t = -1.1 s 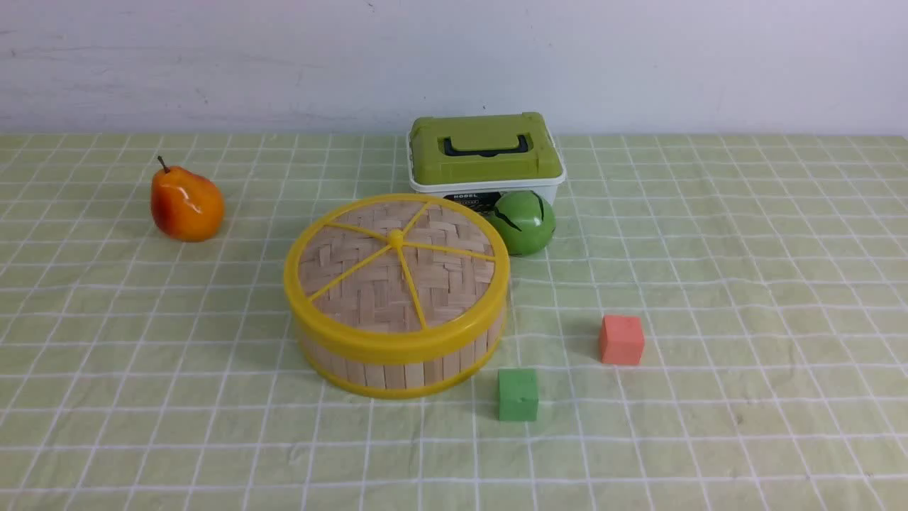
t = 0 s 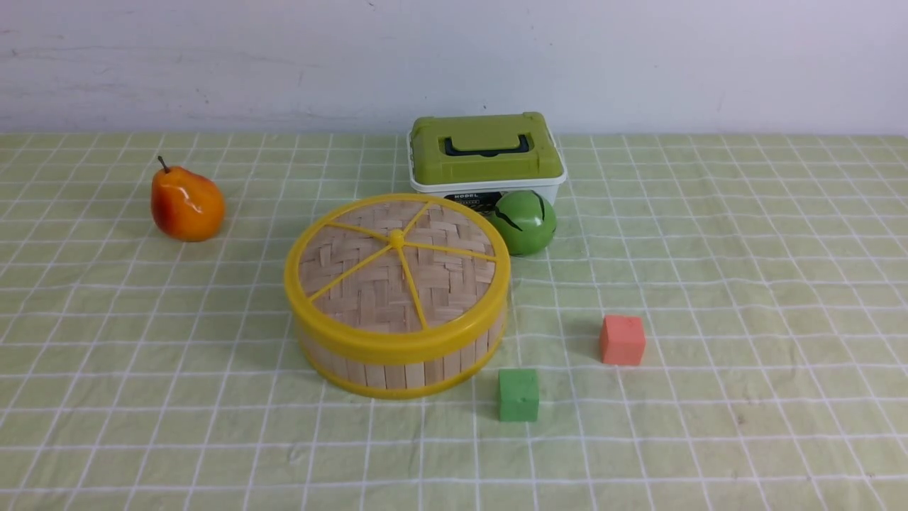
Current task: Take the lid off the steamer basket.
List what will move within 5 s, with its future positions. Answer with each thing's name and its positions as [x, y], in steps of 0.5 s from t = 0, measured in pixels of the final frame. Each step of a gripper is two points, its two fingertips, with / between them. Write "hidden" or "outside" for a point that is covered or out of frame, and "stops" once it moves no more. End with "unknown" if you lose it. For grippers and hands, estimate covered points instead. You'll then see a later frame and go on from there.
yellow-rimmed woven steamer lid: [397, 273] [397, 273] [397, 273] [397, 273] [397, 273] [397, 273] [397, 273] [397, 273] [397, 273] [216, 128] [157, 285]
robot's left gripper: outside outside outside outside [31, 100]/[31, 100] [255, 115]/[255, 115] [381, 208]/[393, 211] [377, 237]/[410, 244] [392, 240]/[405, 243] [236, 83]/[252, 86] [132, 261]/[147, 259]

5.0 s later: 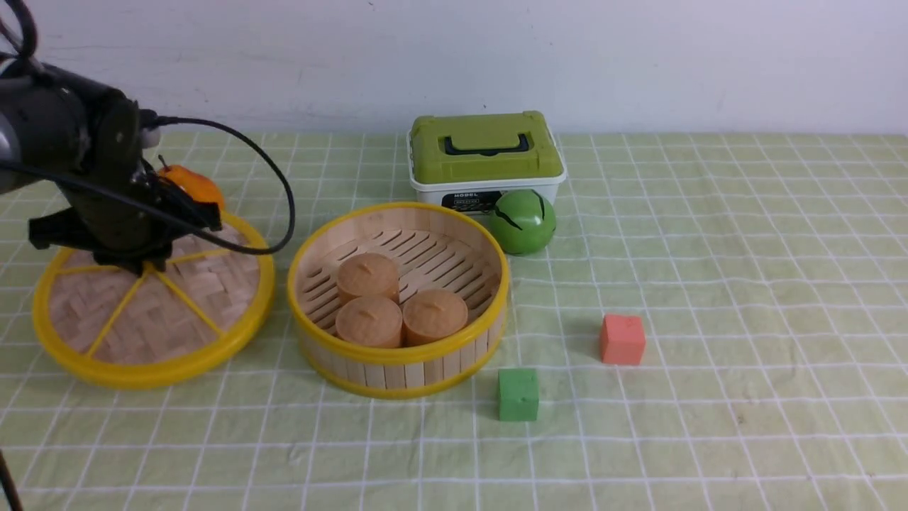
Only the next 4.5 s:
yellow-rimmed woven steamer lid: [153, 297] [180, 311] stops
robot's left gripper: [143, 262]/[157, 261] [140, 226]/[180, 220] outside outside outside outside stops

